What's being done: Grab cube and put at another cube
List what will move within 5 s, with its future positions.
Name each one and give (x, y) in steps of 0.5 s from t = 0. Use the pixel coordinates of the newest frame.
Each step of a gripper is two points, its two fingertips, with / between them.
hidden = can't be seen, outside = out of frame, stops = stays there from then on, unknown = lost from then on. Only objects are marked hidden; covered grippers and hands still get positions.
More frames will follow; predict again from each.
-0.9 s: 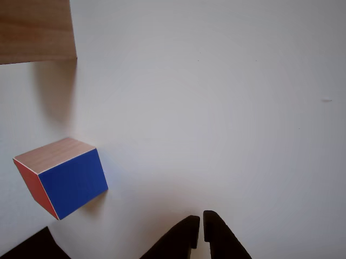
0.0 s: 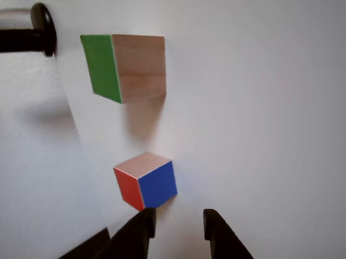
green-topped wooden cube: (125, 67) (123, 93) (123, 125) (134, 183) (136, 215) (138, 205) (143, 205) stops
black gripper: (153, 208)/(207, 209) (101, 212)/(207, 208) (59, 214)/(208, 207) (56, 216)/(208, 207) (54, 216)/(208, 207) (65, 213)/(209, 207) (81, 211)/(208, 207) (88, 210)/(208, 207) stops

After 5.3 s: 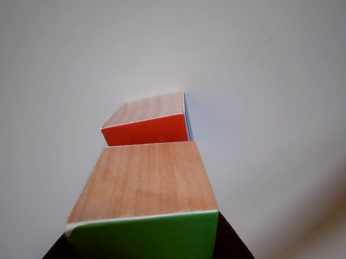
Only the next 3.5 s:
green-topped wooden cube: (145, 205) (144, 205) (144, 204) (147, 156) (150, 108) (134, 133) (98, 196) (35, 224)
black gripper: (88, 210)/(208, 207) (87, 210)/(208, 207) (86, 210)/(208, 207) (73, 213)/(208, 207) (59, 215)/(208, 207) (83, 211)/(207, 206) (135, 206)/(207, 207) (197, 216)/(207, 211)

